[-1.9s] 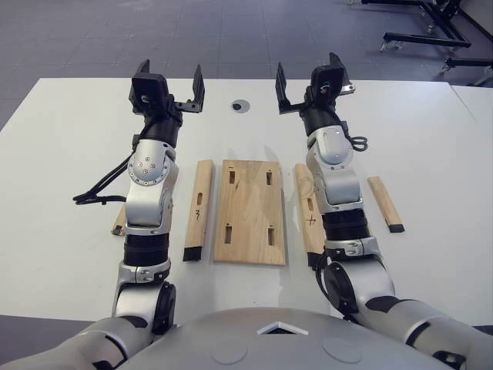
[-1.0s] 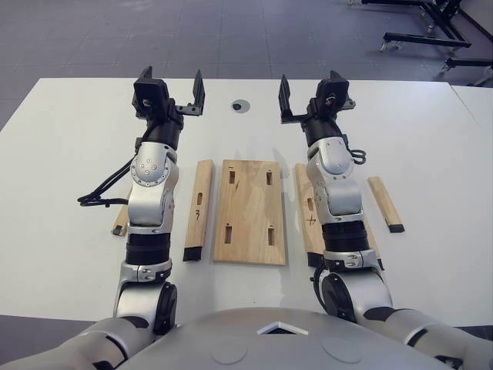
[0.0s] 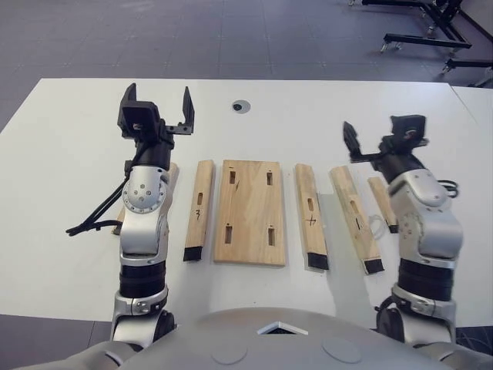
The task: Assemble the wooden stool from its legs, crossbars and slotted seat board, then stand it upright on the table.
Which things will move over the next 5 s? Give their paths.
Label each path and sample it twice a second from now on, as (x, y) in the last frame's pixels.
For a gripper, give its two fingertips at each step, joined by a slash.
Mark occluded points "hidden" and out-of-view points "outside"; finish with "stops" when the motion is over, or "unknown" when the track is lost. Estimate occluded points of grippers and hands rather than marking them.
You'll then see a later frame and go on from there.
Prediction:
short wooden crossbar: (386, 204) (386, 204) (386, 204) (391, 200) (397, 99) (298, 105) (237, 109) (231, 111) stops
left gripper: (135, 83)/(186, 86) (128, 92)/(181, 90) (122, 96)/(176, 92) (123, 94)/(176, 90) (127, 83)/(171, 71) (197, 90)/(219, 79) (239, 97)/(248, 86) (238, 103)/(246, 93) (235, 106)/(243, 97) (231, 106)/(235, 99) (230, 106)/(234, 100)
right gripper: (344, 121)/(391, 116) (365, 185)/(404, 183) (374, 209)/(401, 207) (385, 205)/(401, 203) (390, 107)/(405, 106) (297, 118)/(309, 110) (240, 126)/(250, 113) (236, 128)/(246, 114) stops

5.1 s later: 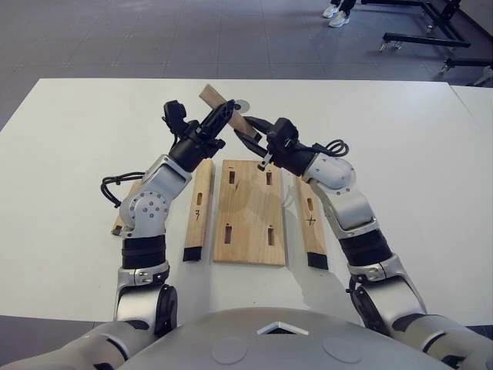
short wooden crossbar: (230, 113) (205, 109) (151, 110) (135, 148) (133, 164) (134, 175) (136, 186) stops
left gripper: (230, 106)/(234, 100) (203, 100)/(206, 94) (150, 101)/(156, 96) (136, 141)/(143, 136) (134, 157)/(140, 153) (134, 168)/(141, 164) (135, 179)/(141, 175) stops
right gripper: (233, 129)/(243, 116) (241, 127)/(261, 105) (290, 83)/(320, 75) (305, 85)/(338, 81) (309, 85)/(342, 82) (310, 85)/(343, 82) (310, 85)/(344, 82) (311, 85)/(344, 82) (312, 85)/(344, 82) (311, 85)/(344, 82) (308, 84)/(341, 81)

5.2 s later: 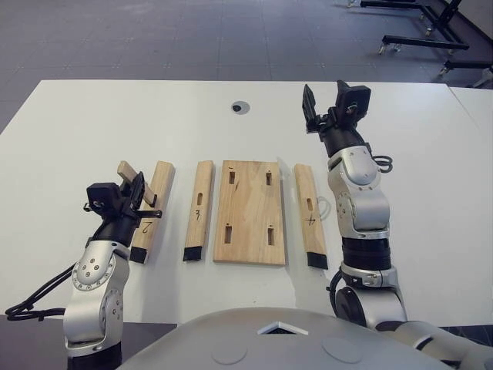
left gripper: (136, 175)/(142, 171) (136, 175)/(142, 171) (139, 175)/(145, 171) (128, 165)/(143, 163) (108, 138)/(134, 137) (98, 106)/(126, 105) (90, 87)/(119, 85) (84, 87)/(113, 85) (79, 88)/(107, 84) (96, 97)/(123, 93) (108, 112)/(132, 109)

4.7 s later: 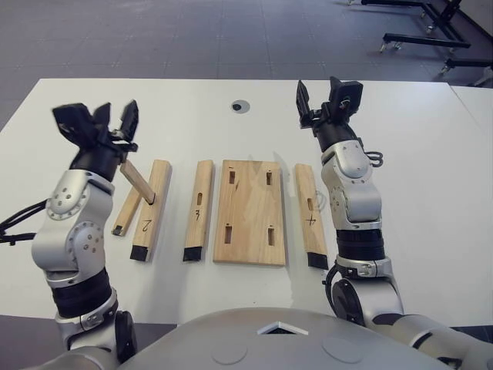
short wooden crossbar: (138, 181) (135, 185) (139, 180) (139, 180) (140, 180) (141, 176) (146, 155) (167, 130) (188, 105) (204, 94) (218, 113)
wooden leg marked 2: (151, 210) (151, 210) (153, 207) (153, 207) (153, 207) (156, 203) (172, 179) (206, 155) (239, 131) (261, 118) (270, 125)
left gripper: (109, 103)/(135, 99) (106, 118)/(131, 116) (110, 116)/(135, 113) (124, 181)/(153, 183) (129, 224)/(162, 225) (140, 218)/(162, 218) (157, 199)/(176, 197) (182, 182)/(200, 185) (208, 165)/(223, 172) (220, 155)/(234, 165) (200, 154)/(211, 160)
right gripper: (300, 79)/(332, 76) (300, 80)/(332, 76) (299, 82)/(331, 79) (302, 93)/(333, 91) (301, 97)/(333, 93) (304, 96)/(335, 92) (301, 95)/(329, 92) (283, 92)/(298, 89) (266, 89)/(268, 86) (253, 93)/(247, 89) (257, 116)/(254, 103)

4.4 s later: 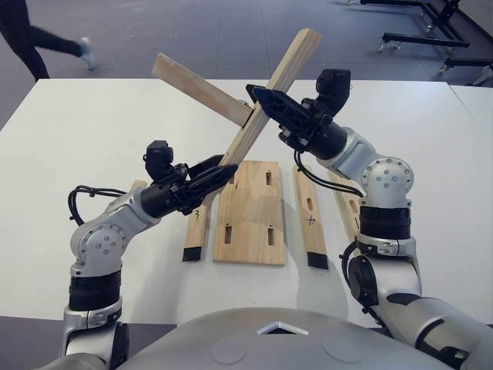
short wooden crossbar: (201, 90) (215, 109) (229, 128) (241, 144) (246, 149) (246, 144) (246, 146) (251, 141) (253, 136) stops
wooden leg marked 2: (260, 116) (268, 124) (276, 131) (284, 138) (293, 143) (292, 140) (292, 139) (295, 136) (294, 133) stops
left gripper: (224, 155)/(238, 166) (204, 154)/(215, 161) (183, 154)/(193, 157) (168, 154)/(175, 154) (169, 154)/(177, 154) (174, 155)/(183, 155) (176, 155)/(184, 156) (176, 155)/(184, 156) (176, 156)/(184, 157) (149, 138)/(167, 137) (123, 122)/(149, 118)
right gripper: (253, 89)/(246, 86) (256, 111)/(252, 100) (260, 134)/(259, 115) (265, 153)/(266, 127) (274, 156)/(273, 132) (273, 150)/(273, 127) (273, 150)/(273, 129) (274, 142)/(276, 115) (298, 70)/(320, 34) (319, 104)/(350, 82) (333, 164)/(369, 158)

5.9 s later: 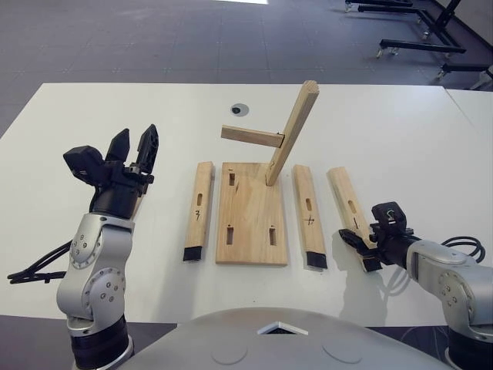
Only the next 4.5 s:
wooden leg marked 1: (356, 219) (356, 195) (355, 119) (324, 23) (208, 74) (185, 104) (187, 118) (180, 117) (164, 108) (149, 99)
left gripper: (127, 129)/(154, 124) (126, 128)/(152, 123) (128, 117)/(152, 114) (171, 82)/(187, 93) (214, 101)/(223, 121) (223, 106)/(229, 127) (229, 115)/(233, 133) (218, 111)/(223, 128) (195, 102)/(204, 117) (172, 93)/(184, 106)
right gripper: (339, 230)/(371, 224) (345, 208)/(369, 203) (348, 129)/(369, 128) (322, 25)/(340, 20) (230, 134)/(247, 107) (220, 164)/(231, 137) (221, 173)/(230, 147) (232, 163)/(241, 137) (262, 136)/(270, 109) (292, 109)/(300, 81)

